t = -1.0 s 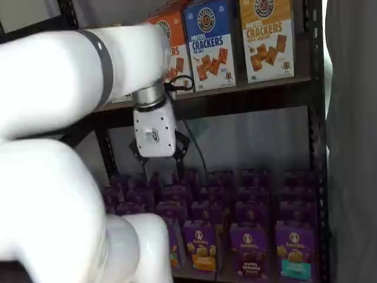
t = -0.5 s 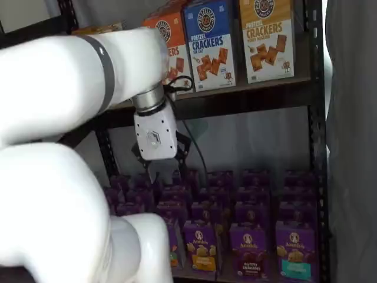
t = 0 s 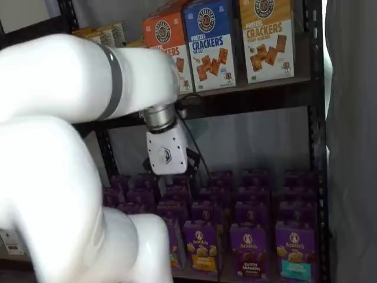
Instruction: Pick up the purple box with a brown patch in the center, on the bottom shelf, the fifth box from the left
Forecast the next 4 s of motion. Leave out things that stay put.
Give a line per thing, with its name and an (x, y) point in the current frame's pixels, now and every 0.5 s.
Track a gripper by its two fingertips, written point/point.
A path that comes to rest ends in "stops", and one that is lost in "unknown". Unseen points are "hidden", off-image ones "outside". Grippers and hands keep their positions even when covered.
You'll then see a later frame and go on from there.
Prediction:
gripper: (164, 190)/(192, 189) (177, 206)/(204, 205) (186, 217)/(212, 216) (195, 231)/(220, 231) (204, 237)/(228, 237) (212, 236)/(236, 236) (220, 231)/(243, 231) (224, 227)/(247, 227) (231, 224)/(253, 224)

